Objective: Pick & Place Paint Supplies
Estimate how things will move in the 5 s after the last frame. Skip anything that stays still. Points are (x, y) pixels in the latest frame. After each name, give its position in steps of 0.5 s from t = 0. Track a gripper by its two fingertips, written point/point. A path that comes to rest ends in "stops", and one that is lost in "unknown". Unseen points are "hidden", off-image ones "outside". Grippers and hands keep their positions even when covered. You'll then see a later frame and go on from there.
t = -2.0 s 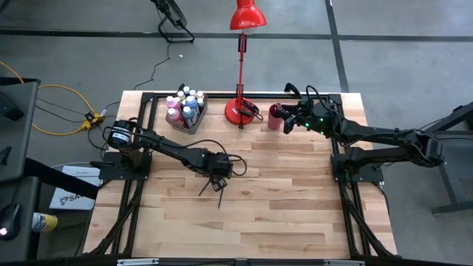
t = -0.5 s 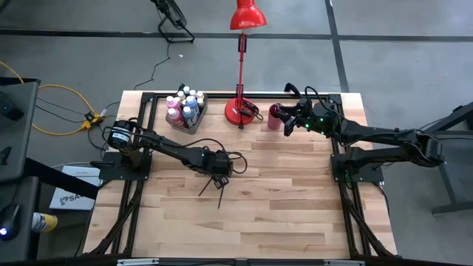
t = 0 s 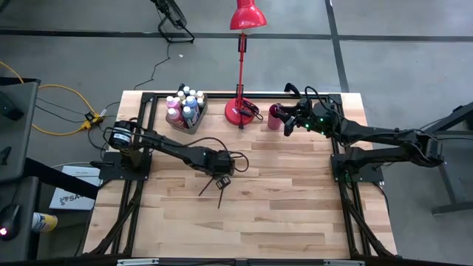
thin dark paintbrush: (207, 184) (206, 180) (218, 120) (249, 115) hidden hidden hidden (279, 104) (277, 110) stops
robot's left gripper: (215, 173)/(216, 174) (222, 171)/(222, 171) (253, 138)/(253, 138) (266, 108)/(266, 108) (266, 108)/(266, 108) (266, 108)/(266, 108) (259, 102)/(260, 109) (235, 107)/(237, 117) (226, 128)/(230, 136) (222, 151)/(226, 158) (223, 166)/(228, 173)
robot's right gripper: (275, 112)/(279, 108) (273, 118)/(276, 113) (270, 124)/(271, 119) (270, 121)/(271, 109) (254, 117)/(255, 106) (254, 114)/(254, 113) (259, 104)/(260, 103) (280, 98)/(280, 98) (278, 104)/(284, 102) (273, 111)/(280, 107) (274, 110)/(281, 107)

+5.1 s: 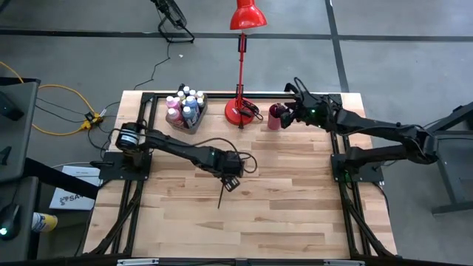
robot's left gripper: (223, 169)/(228, 175) (222, 171)/(227, 178) (222, 174)/(227, 181) (220, 178)/(224, 181) (213, 176)/(219, 179) (211, 190)/(215, 195) (215, 216)/(221, 219) (220, 218)/(226, 221) (217, 218)/(223, 221) (217, 220)/(222, 223) (213, 221)/(218, 223)
robot's right gripper: (276, 109)/(283, 105) (283, 105)/(290, 101) (282, 112)/(288, 107) (277, 128)/(281, 121) (277, 137)/(279, 128) (278, 140)/(280, 132) (279, 142)/(281, 133) stops

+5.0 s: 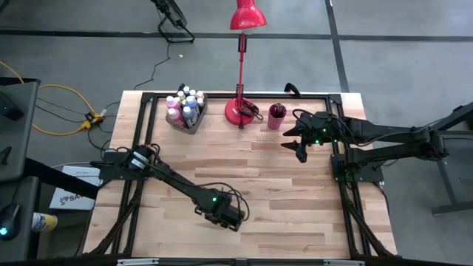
thin dark paintbrush: hidden hidden hidden hidden hidden (235, 190) (255, 180) (270, 163) (273, 163) stops
robot's left gripper: (213, 221)/(218, 223) (213, 221)/(216, 223) (213, 221)/(216, 223) (215, 222)/(215, 222) (217, 215)/(217, 215) (215, 197)/(215, 197) (235, 169)/(235, 169) (256, 141)/(256, 141) (264, 139)/(264, 139) stops
robot's right gripper: (281, 144)/(282, 135) (281, 144)/(282, 135) (281, 144)/(282, 135) (281, 144)/(282, 135) (281, 150)/(281, 141) (284, 161)/(282, 153) (289, 167)/(283, 163) (277, 153)/(273, 152) (272, 149)/(268, 148) stops

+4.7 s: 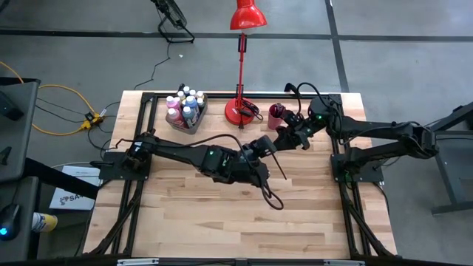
thin dark paintbrush: (278, 164) (275, 161) (273, 140) (277, 111) (280, 103) (279, 108) (278, 112) stops
robot's left gripper: (265, 139)/(265, 139) (268, 137)/(268, 137) (265, 131)/(262, 135) (236, 124)/(235, 132) (269, 138)/(268, 148) (303, 139)/(301, 150) (296, 130)/(296, 140) (248, 119)/(251, 129) (198, 123)/(201, 131) (185, 125)/(188, 133) (184, 122)/(188, 130)
robot's right gripper: (270, 149)/(269, 148) (270, 149)/(269, 149) (269, 132)/(269, 132) (279, 93)/(279, 93) (280, 93)/(280, 92) (279, 94)/(279, 94) (279, 101)/(282, 99) (290, 108)/(292, 106) (301, 120)/(302, 117) (294, 130)/(294, 127) (295, 138)/(295, 135)

